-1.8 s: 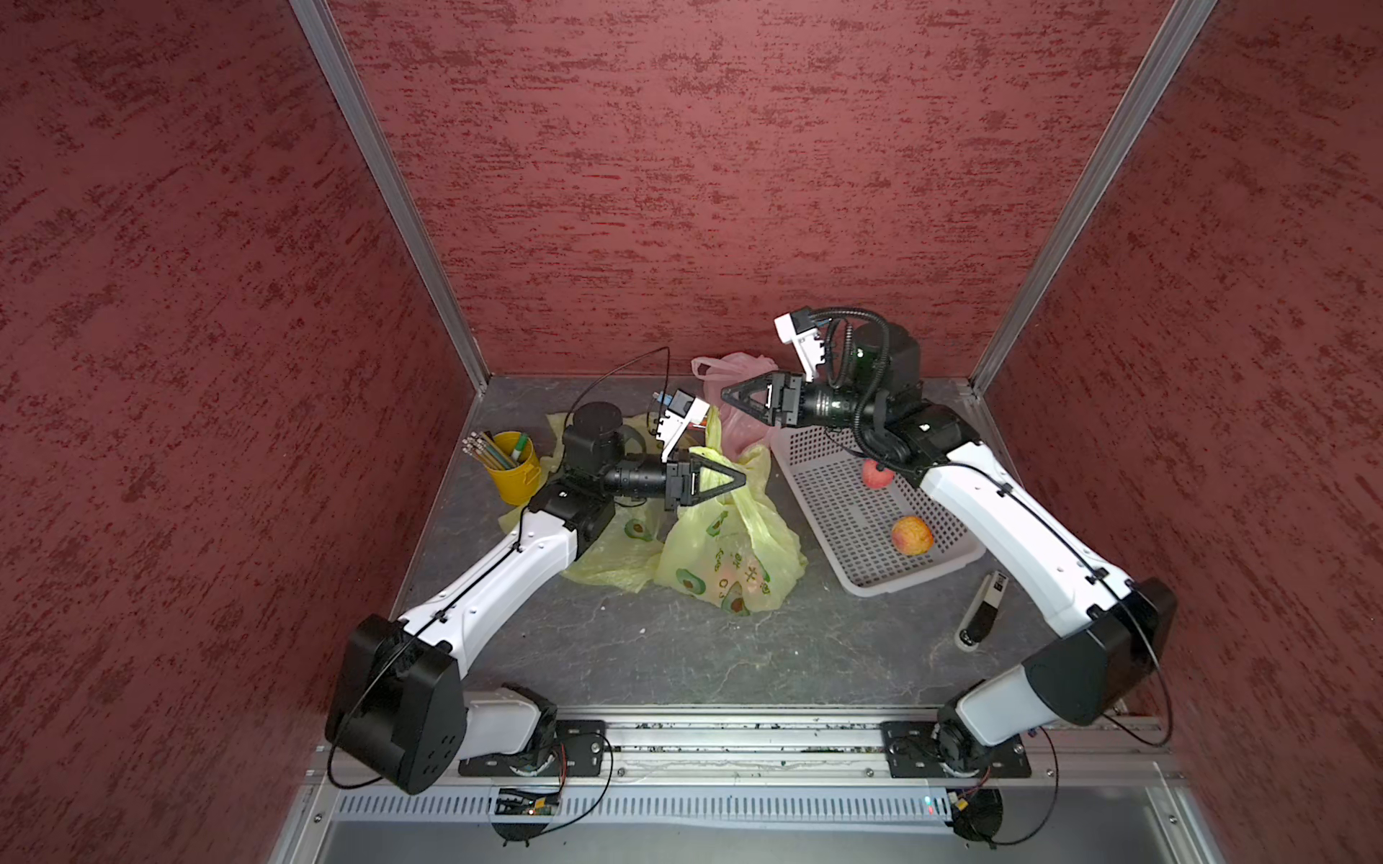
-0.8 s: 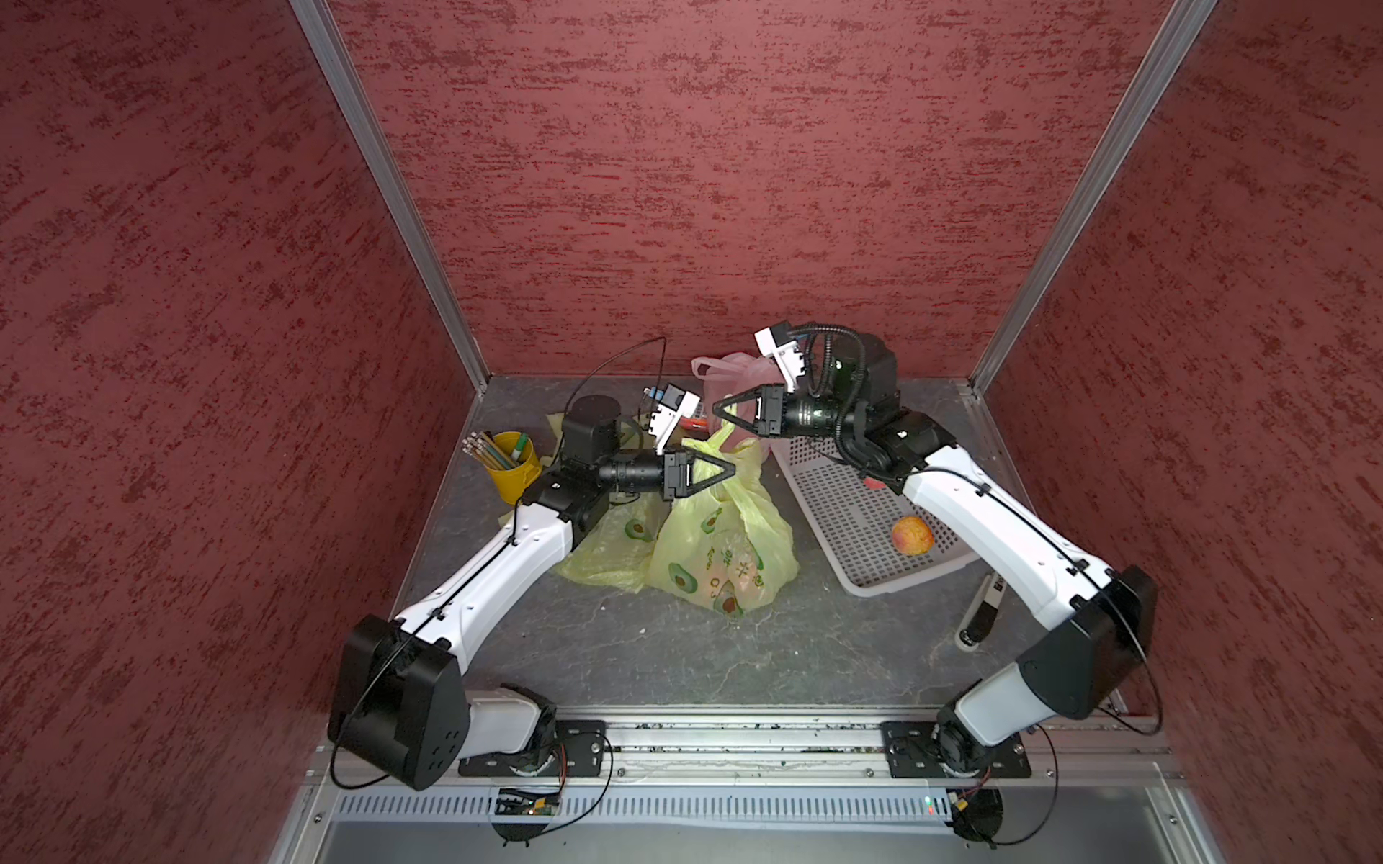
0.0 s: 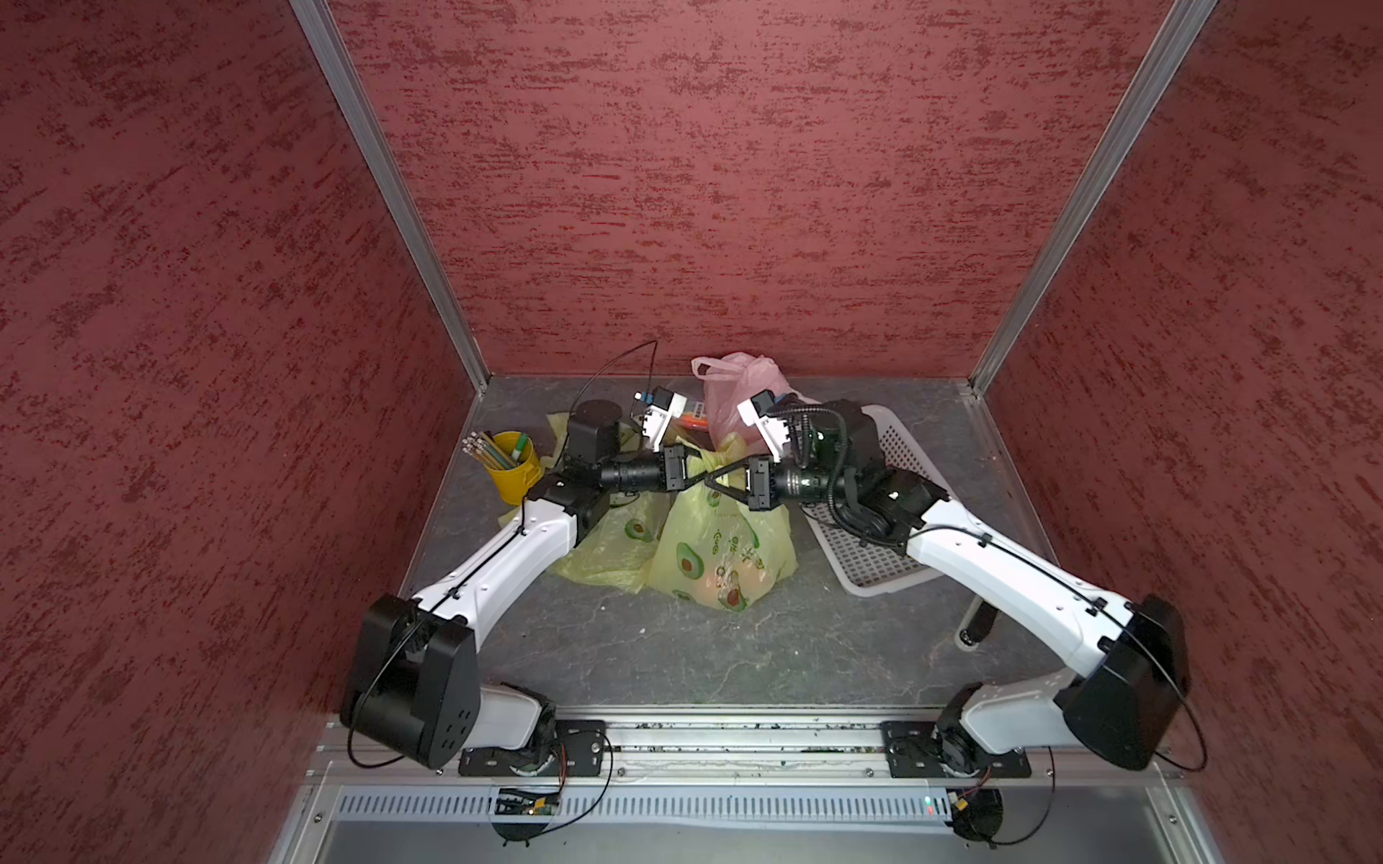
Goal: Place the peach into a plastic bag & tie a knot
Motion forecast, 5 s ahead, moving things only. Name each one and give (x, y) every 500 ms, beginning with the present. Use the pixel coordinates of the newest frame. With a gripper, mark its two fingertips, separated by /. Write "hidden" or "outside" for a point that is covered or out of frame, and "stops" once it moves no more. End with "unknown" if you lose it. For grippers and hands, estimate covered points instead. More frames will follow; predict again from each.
yellow-green plastic bag with peach: (724, 542) (722, 546) (724, 546) (724, 548) (724, 547) (718, 552) (708, 561) (700, 562) (700, 552) (712, 535) (721, 519)
robot's left gripper: (721, 463)/(721, 463) (722, 471)/(722, 471) (717, 477)/(721, 476) (716, 479)/(724, 478) (724, 479)/(726, 479) (716, 476)/(716, 476) (711, 484)/(711, 484) (708, 480)/(708, 480) (701, 475)/(706, 474) (689, 505)/(696, 509) (699, 514)/(712, 527)
robot's right gripper: (704, 483)/(704, 483) (711, 496)/(711, 496) (714, 492)/(714, 492) (712, 495)/(712, 495) (708, 502)/(708, 502) (717, 460)/(739, 441) (700, 498)/(722, 478) (701, 512)/(713, 500) (698, 508)/(698, 507) (708, 495)/(708, 495) (708, 480)/(708, 480)

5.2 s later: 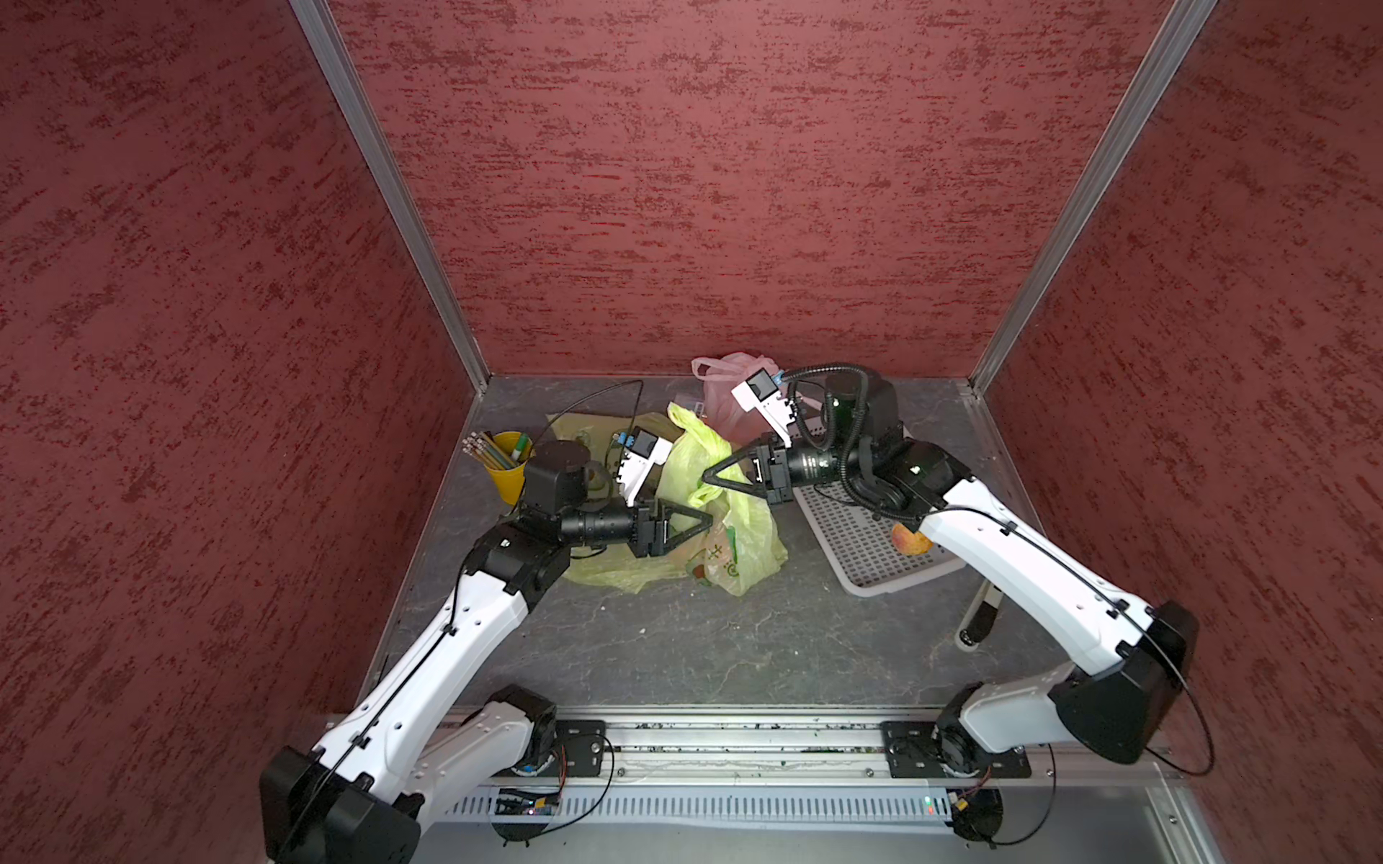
robot's left gripper: (698, 509)/(711, 521) (715, 487)/(726, 496) (710, 484)/(710, 484) (684, 497)/(684, 497) (712, 516)/(712, 516) (749, 506)/(750, 508) (703, 505)/(717, 517) (658, 491)/(676, 512) (706, 485)/(716, 497) (689, 482)/(689, 482) (714, 497)/(714, 497)
robot's right gripper: (706, 476)/(706, 476) (705, 476)/(705, 476) (715, 481)/(716, 480) (727, 478)/(727, 478) (728, 457)/(728, 457) (723, 445)/(723, 445) (714, 446)/(714, 446) (721, 434)/(721, 434) (718, 455)/(718, 455) (726, 460)/(726, 460) (731, 438)/(731, 438)

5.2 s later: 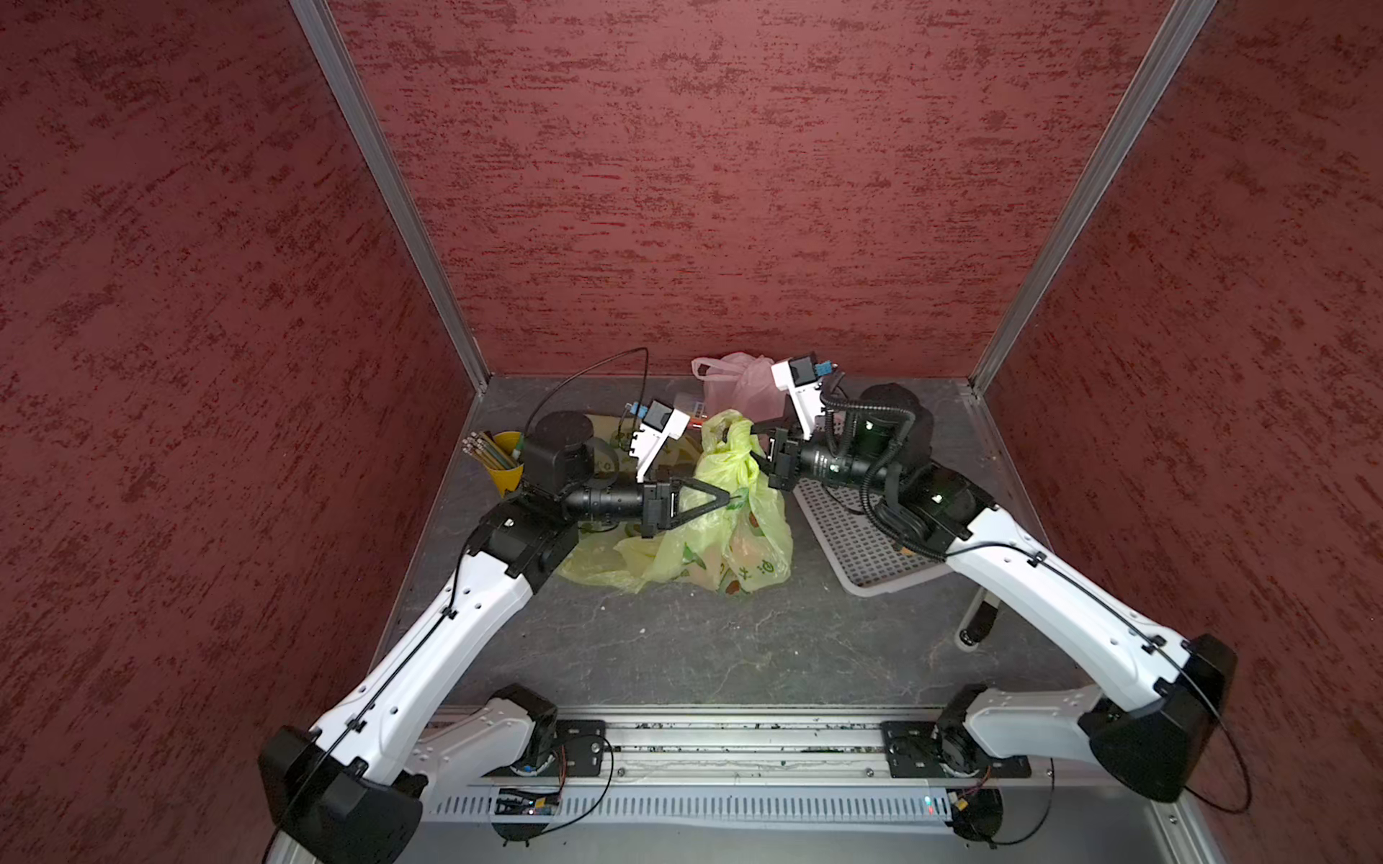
robot's left gripper: (728, 498)/(728, 499) (733, 491)/(733, 491) (727, 486)/(730, 490) (682, 494)/(694, 513) (649, 471)/(665, 488) (719, 487)/(728, 496) (747, 499)/(747, 500) (715, 472)/(717, 473) (624, 469)/(639, 469) (651, 427)/(657, 431) (679, 443)/(693, 451)

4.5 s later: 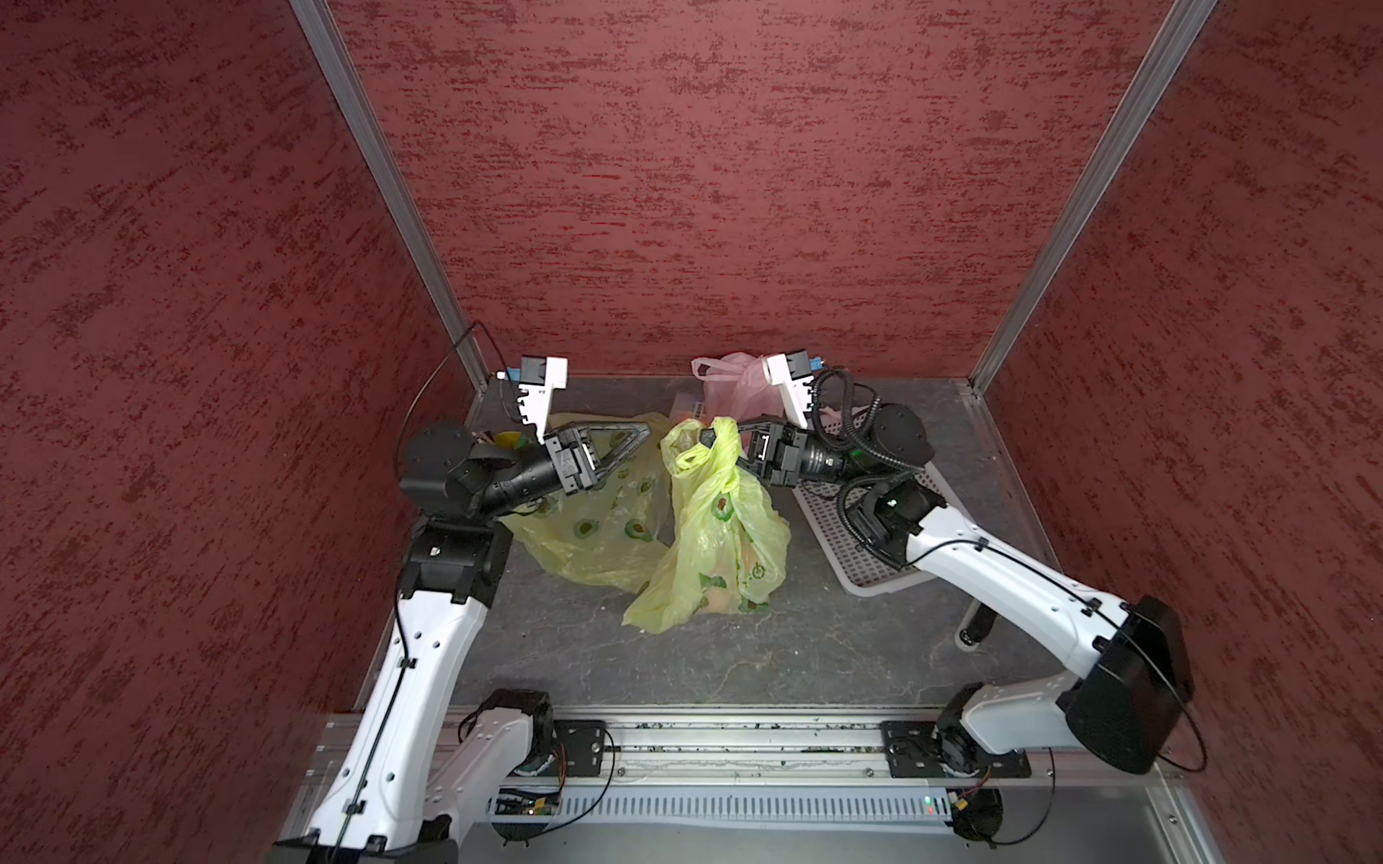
yellow-green plastic bag with peach: (715, 534) (714, 532) (712, 530) (715, 543) (722, 566) (722, 568) (722, 568) (722, 568) (694, 511) (666, 454) (675, 432)
robot's left gripper: (643, 427)/(649, 431) (679, 442)/(693, 451) (693, 457)/(703, 461) (700, 460)/(700, 460) (693, 509)/(693, 509) (690, 499)/(690, 499) (690, 499)/(690, 499) (690, 498)/(690, 498) (650, 440)/(651, 440) (604, 333)/(604, 333) (544, 319)/(576, 296)
robot's right gripper: (702, 435)/(702, 435) (700, 439)/(700, 439) (699, 439)/(699, 439) (697, 446)/(697, 446) (709, 500)/(721, 498) (735, 475)/(747, 471) (703, 518)/(713, 514) (694, 522)/(702, 520) (717, 517)/(717, 517) (744, 478)/(744, 478) (744, 414)/(744, 414)

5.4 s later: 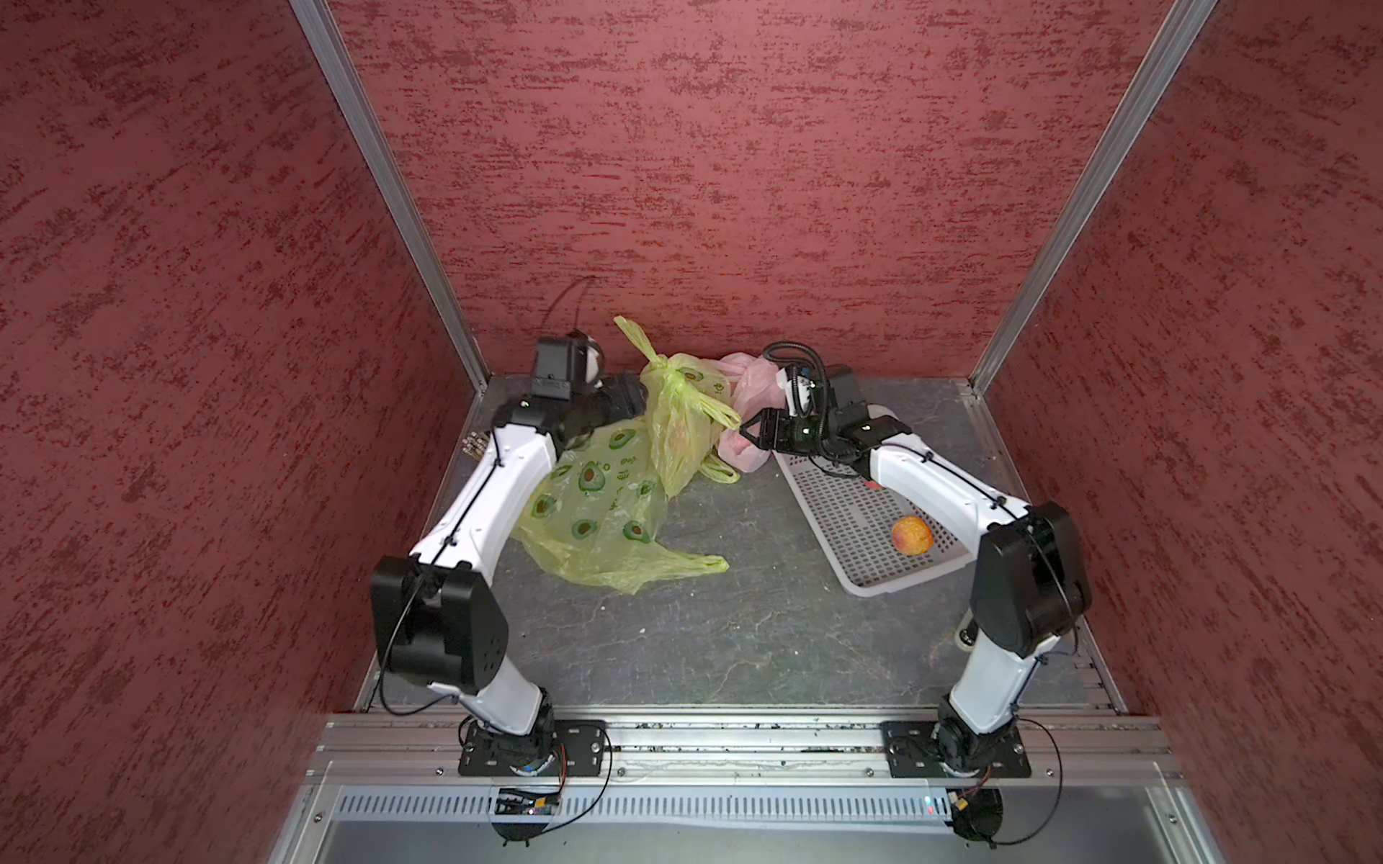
yellow-green plastic bag with peach: (683, 415) (683, 415) (683, 415) (687, 423) (688, 432) (688, 436) (690, 439) (691, 443) (688, 430) stops
empty avocado-print plastic bag: (599, 512) (602, 512) (608, 514) (625, 537) (631, 560) (642, 559) (663, 544) (685, 529) (708, 533) (730, 559) (746, 590)
robot's left gripper: (604, 407)/(643, 392) (629, 521)/(670, 514) (643, 526)/(662, 523) (656, 527)/(656, 527) (637, 556)/(676, 553) (647, 555)/(673, 556) (658, 535)/(658, 535) (674, 544)/(674, 544) (727, 516)/(728, 516) (741, 531)/(742, 532) (724, 529)/(744, 533)
robot's right gripper: (742, 429)/(765, 434) (759, 428)/(786, 432) (764, 432)/(791, 436) (767, 448)/(793, 452) (759, 463)/(781, 469) (760, 471)/(781, 478) (773, 464)/(800, 470) (788, 448)/(818, 456) (752, 492)/(766, 493) (730, 469)/(736, 471) (732, 466)/(732, 466)

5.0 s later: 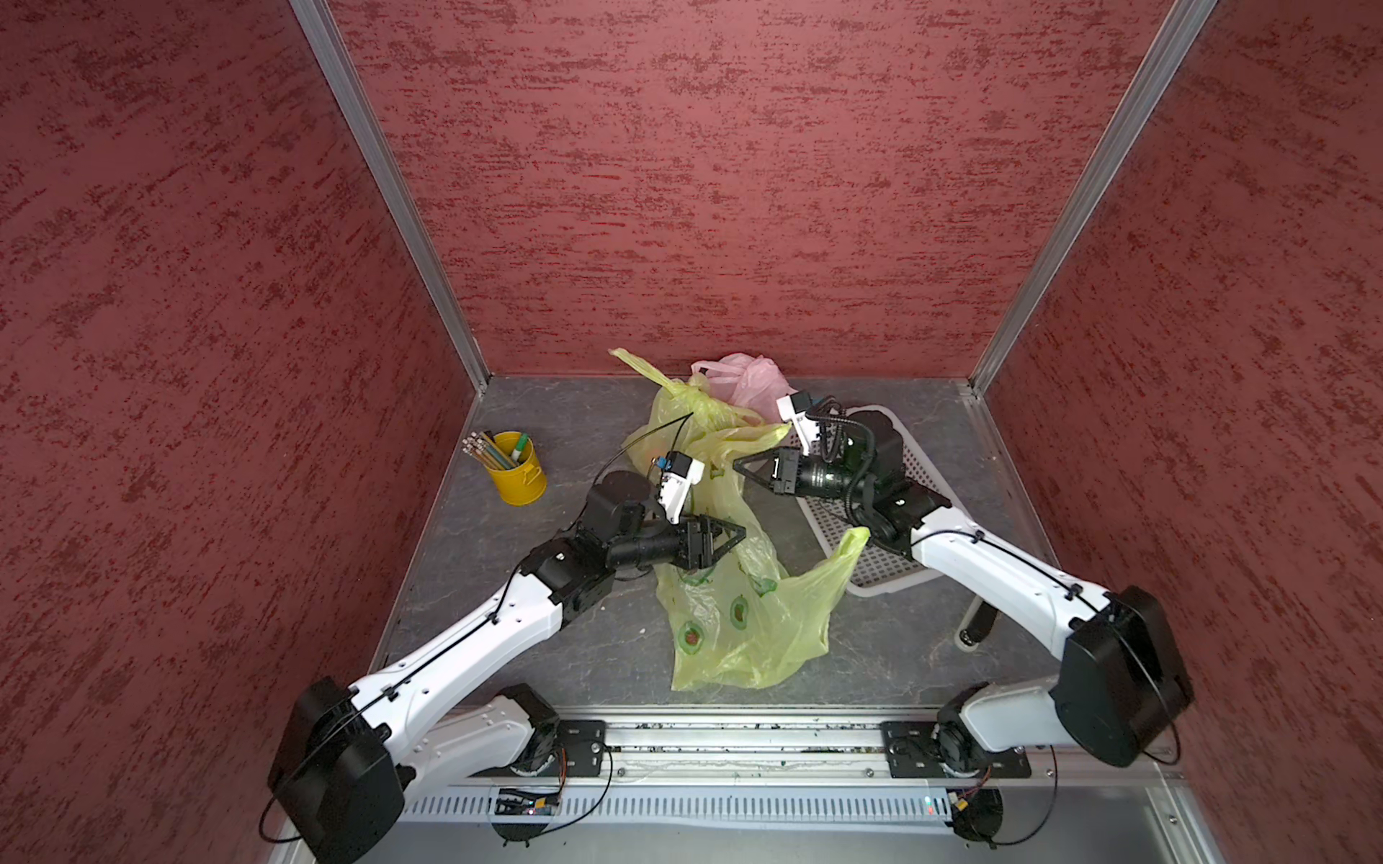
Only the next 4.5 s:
empty avocado-print plastic bag: (746, 590) (735, 611) (736, 624) (737, 637) (731, 605) (727, 578) (733, 570) (731, 551) (720, 549) (711, 555)
robot's left gripper: (724, 529)/(744, 533) (717, 530)/(748, 531) (722, 571)/(766, 575) (737, 582)/(753, 585) (697, 514)/(697, 514) (707, 517)/(707, 517) (711, 513)/(711, 513) (680, 509)/(680, 509) (688, 507)/(688, 507) (698, 497)/(698, 497)
robot's right gripper: (732, 466)/(732, 466) (727, 469)/(727, 469) (752, 464)/(753, 464) (779, 481)/(781, 481) (772, 481)/(787, 484) (741, 509)/(750, 504) (732, 503)/(732, 503) (790, 471)/(790, 471) (838, 441)/(875, 454) (853, 459)/(897, 473)

